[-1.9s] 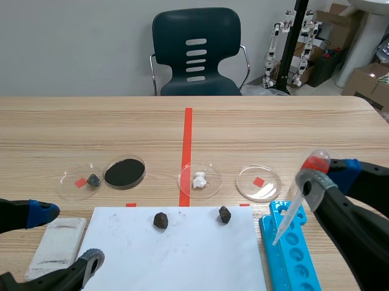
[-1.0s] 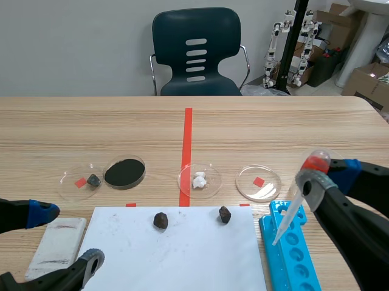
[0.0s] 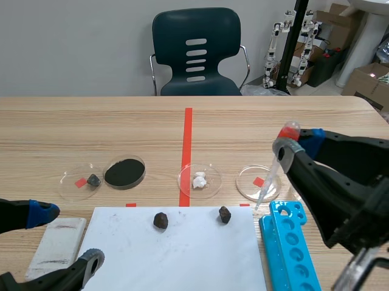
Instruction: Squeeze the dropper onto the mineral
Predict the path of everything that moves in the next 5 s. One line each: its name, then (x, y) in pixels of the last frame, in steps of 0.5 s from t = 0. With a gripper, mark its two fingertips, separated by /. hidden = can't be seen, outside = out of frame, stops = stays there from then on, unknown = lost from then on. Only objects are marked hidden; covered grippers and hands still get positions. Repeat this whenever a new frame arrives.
clear plastic dropper with red band: (277, 161) (235, 131) (207, 117) (196, 137) (195, 141) (196, 141) (198, 141) stops
robot's right gripper: (286, 144)/(291, 139) (238, 117)/(242, 113) (207, 100)/(211, 97) (194, 116)/(198, 114) (191, 122)/(194, 120) (192, 122)/(196, 120) (193, 123)/(197, 121) (196, 121)/(199, 120) stops

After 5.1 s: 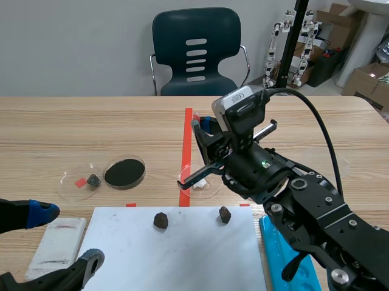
clear plastic dropper with red band: (199, 141) (199, 141) (199, 140) (199, 140) (199, 132) (224, 135) (274, 162) (297, 171) (304, 172) stops
robot's right gripper: (197, 121)/(198, 120) (197, 121)/(198, 120) (197, 120)/(198, 120) (197, 120)/(198, 120) (197, 111)/(198, 111) (215, 111)/(216, 110) (269, 157)/(270, 156) (313, 148)/(314, 147) stops

